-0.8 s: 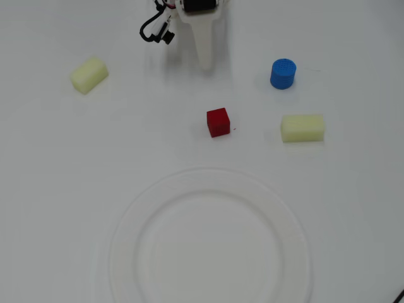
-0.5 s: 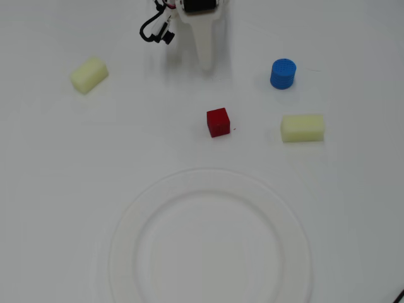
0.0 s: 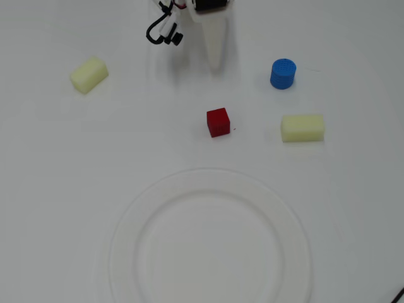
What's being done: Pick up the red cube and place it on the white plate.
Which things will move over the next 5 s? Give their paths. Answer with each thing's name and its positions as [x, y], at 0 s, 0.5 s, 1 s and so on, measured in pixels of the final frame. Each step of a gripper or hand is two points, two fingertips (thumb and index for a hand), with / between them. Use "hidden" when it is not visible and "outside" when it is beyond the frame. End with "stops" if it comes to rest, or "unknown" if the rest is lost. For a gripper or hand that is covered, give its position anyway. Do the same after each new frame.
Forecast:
white robot gripper: [215, 69]/[214, 65] [270, 42]/[263, 52] [249, 56]/[244, 61] [227, 70]/[225, 71] [223, 100]/[219, 84] [242, 136]/[232, 100] [218, 134]/[219, 110] [211, 124]/[213, 110] [221, 114]/[213, 96] [232, 114]/[213, 81] outside

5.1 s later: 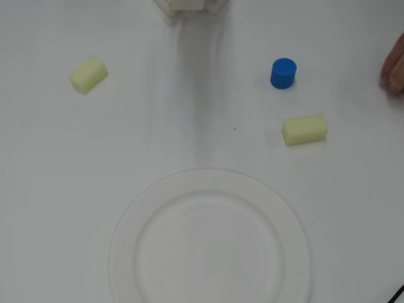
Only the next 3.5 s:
red cube: hidden [329, 136] [304, 134] [258, 132] [212, 129] [209, 129] stops
pale yellow block: [304, 130] [297, 132] [292, 133] [290, 132] stops
white robot gripper: outside outside outside outside [167, 69]/[169, 42] [195, 110]/[195, 85] [207, 131]/[206, 110] [209, 138]/[208, 121]
human hand: [383, 81]/[394, 91] [359, 71]/[358, 116] outside outside outside outside outside outside

